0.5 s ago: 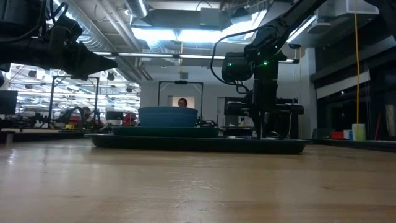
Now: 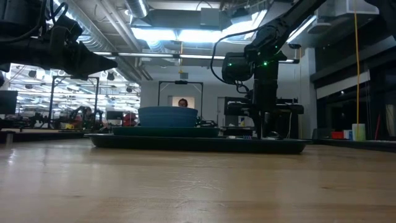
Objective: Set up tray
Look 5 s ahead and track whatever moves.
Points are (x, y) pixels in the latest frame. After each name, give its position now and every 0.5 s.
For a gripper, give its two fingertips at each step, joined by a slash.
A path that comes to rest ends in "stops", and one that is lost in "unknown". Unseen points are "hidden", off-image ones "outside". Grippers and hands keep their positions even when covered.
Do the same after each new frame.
robot's right gripper: (258, 140)/(261, 140) (258, 140)/(261, 140) (257, 139)/(263, 140) (256, 125)/(264, 126) (262, 89)/(268, 90) (260, 94)/(261, 95) (258, 85)/(258, 85) (275, 72)/(275, 72) (280, 62)/(280, 62) (291, 54)/(291, 54) (292, 51)/(292, 52)

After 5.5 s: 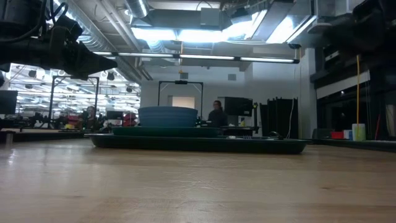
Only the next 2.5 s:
robot's right gripper: (320, 34)/(319, 35) (339, 40)/(337, 41) stops

